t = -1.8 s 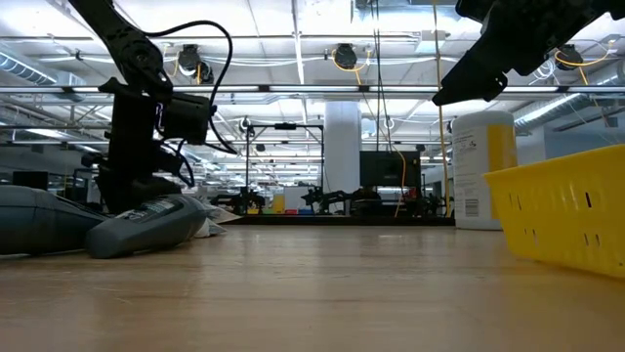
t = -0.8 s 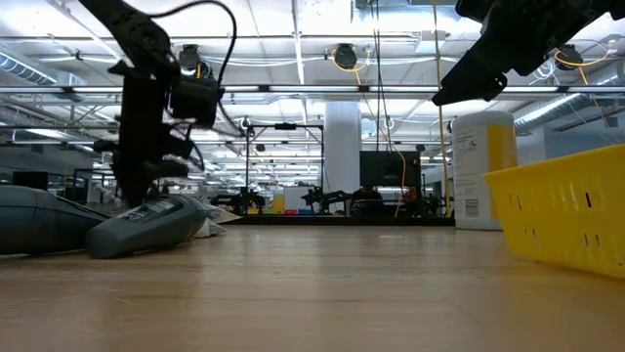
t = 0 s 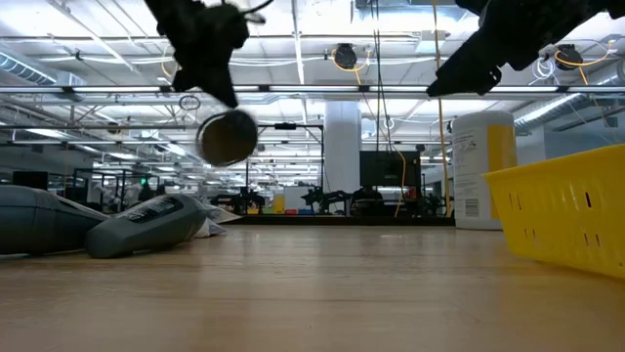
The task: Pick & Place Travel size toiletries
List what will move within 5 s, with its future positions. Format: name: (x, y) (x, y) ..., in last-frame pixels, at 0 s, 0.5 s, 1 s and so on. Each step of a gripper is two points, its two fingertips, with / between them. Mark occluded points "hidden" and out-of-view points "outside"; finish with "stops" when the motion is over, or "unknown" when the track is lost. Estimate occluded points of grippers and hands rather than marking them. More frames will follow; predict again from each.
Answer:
round black compact in clear wrap: (227, 138) (291, 63) (339, 52) (372, 42) (383, 33) (385, 33) (387, 33) (405, 34) (481, 46) hidden hidden
robot's left gripper: (240, 108)/(240, 108) (288, 25)/(288, 25) (332, 5)/(332, 5) outside outside outside outside (364, 1)/outside stops
robot's right gripper: (433, 89)/(426, 103) (414, 48)/(407, 65) (410, 35)/(402, 52) (410, 34)/(402, 51) (410, 34)/(402, 51) (411, 34)/(406, 44) (411, 37)/(409, 39) (424, 30)/(422, 33) (501, 45)/(499, 48) outside outside

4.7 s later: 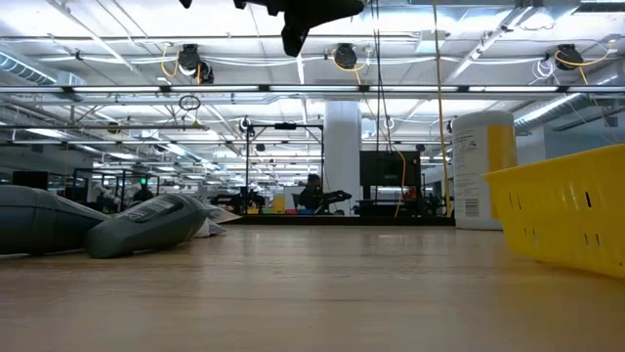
robot's left gripper: (364, 4)/outside (364, 5)/outside (363, 5)/outside (363, 7)/outside (362, 11)/outside (351, 25)/(353, 5) (278, 89)/(285, 77) (242, 158)/(254, 154) (236, 193)/(248, 193) (226, 204)/(237, 205) (224, 204)/(238, 205)
robot's right gripper: outside outside outside outside outside outside (551, 84)/(542, 94) (482, 80)/(478, 88) (486, 126)/(483, 129) (476, 135)/(473, 137) (473, 132)/(469, 135)

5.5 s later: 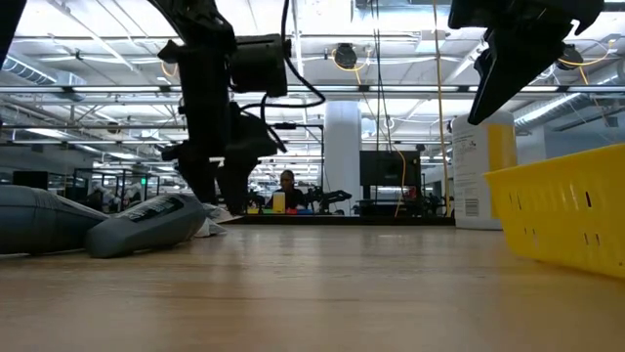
round black compact in clear wrap: (207, 216) (190, 223) (199, 196) (262, 140) (345, 42) (372, 26) (370, 27) (378, 25) (382, 25) (401, 38) (426, 53)
robot's left gripper: (212, 213)/(234, 217) (190, 227)/(207, 236) (212, 200)/(212, 201) (287, 131)/(287, 131) (359, 1)/(359, 1) outside outside outside outside outside (343, 27)/outside
robot's right gripper: (472, 132)/(468, 135) (466, 128)/(462, 131) (459, 126)/(455, 130) (458, 126)/(454, 130) (424, 100)/(418, 103) (417, 70)/(404, 77) (423, 35)/(403, 44) (415, 31)/(401, 39) (413, 37)/(411, 38) (420, 49)/(418, 50) (508, 47)/(504, 49)

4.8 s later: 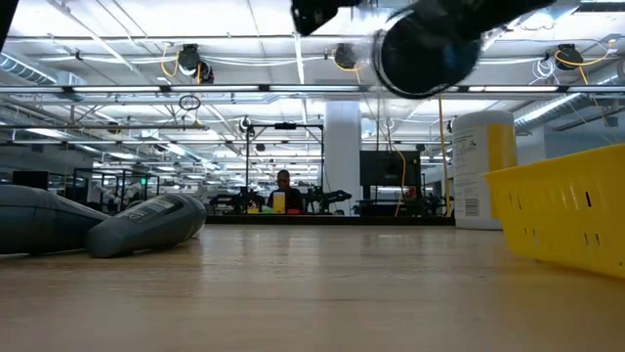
robot's left gripper: (360, 1)/outside (341, 34)/(340, 4) (341, 35)/(341, 7) (342, 35)/(341, 7) (342, 36)/(341, 7) (342, 36)/(341, 7) (342, 36)/(341, 7) (342, 36)/(341, 8) (322, 56)/(322, 33) (229, 103)/(232, 98) (175, 143)/(187, 143)
robot's right gripper: (455, 52)/(452, 53) outside outside outside outside outside outside outside outside (543, 38)/(527, 64) (502, 76)/(491, 94)

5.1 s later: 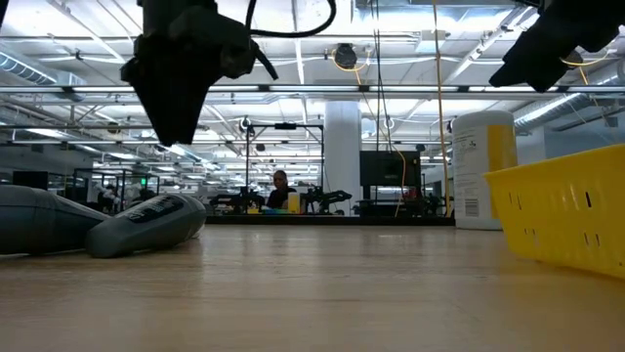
small grey toiletry bottle: (147, 226) (147, 226) (142, 227) (137, 227) (174, 210) (300, 136) (407, 23) hidden hidden hidden hidden
robot's left gripper: (168, 149)/(182, 148) (136, 184)/(169, 186) (150, 219)/(194, 214) (146, 260)/(179, 264) (179, 243)/(200, 245) (333, 155)/(350, 137) (442, 9)/outside outside outside outside outside
robot's right gripper: (500, 75)/(489, 93) (497, 71)/(486, 89) (497, 71)/(486, 89) (496, 71)/(485, 89) (496, 71)/(485, 89) (496, 71)/(485, 89) (485, 40)/(471, 60) outside/(453, 12) outside outside outside

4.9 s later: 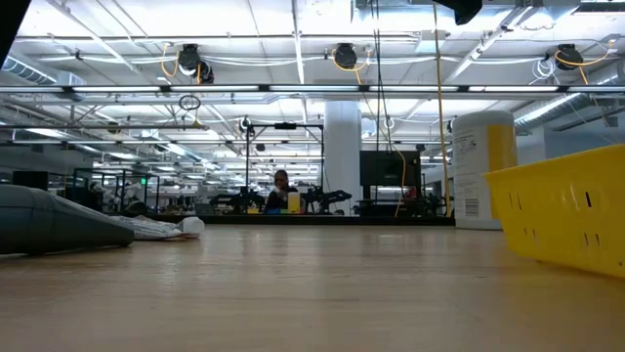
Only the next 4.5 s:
robot's left gripper: outside outside outside outside outside (347, 10)/outside (340, 18)/outside (328, 31)/(339, 11) stops
robot's right gripper: outside outside outside (454, 6)/(442, 30) outside/(533, 25) outside outside outside outside outside

